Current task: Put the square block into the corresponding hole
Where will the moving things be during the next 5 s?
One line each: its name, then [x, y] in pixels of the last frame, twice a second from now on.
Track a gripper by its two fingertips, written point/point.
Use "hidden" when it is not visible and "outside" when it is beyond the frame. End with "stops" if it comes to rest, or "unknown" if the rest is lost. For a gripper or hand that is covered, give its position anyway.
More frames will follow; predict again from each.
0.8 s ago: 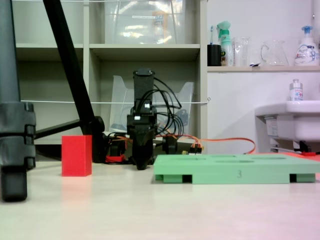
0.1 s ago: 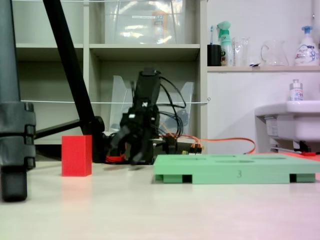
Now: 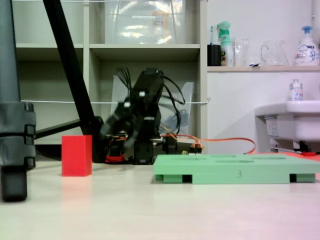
red square block: [77, 155] [77, 155] [77, 155] [77, 155] [77, 155] [91, 146] [143, 127] [198, 126] [217, 134] [222, 139] [222, 145]
black robot gripper: [102, 134]/[126, 148] [75, 121]/[106, 134] [53, 115]/[91, 127] [55, 127]/[97, 138] [56, 141]/[96, 152] [75, 139]/[108, 144] [129, 125]/[158, 125] [182, 127]/[210, 122] [201, 136]/[229, 129] [206, 141]/[234, 134] [207, 148]/[235, 141]

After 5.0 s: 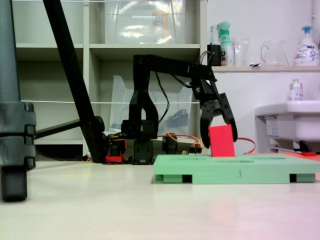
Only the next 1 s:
red square block: [222, 145] [224, 152] [225, 154]
black robot gripper: [207, 148]/[235, 141] [189, 112]/[223, 110] [159, 122]/[176, 122]

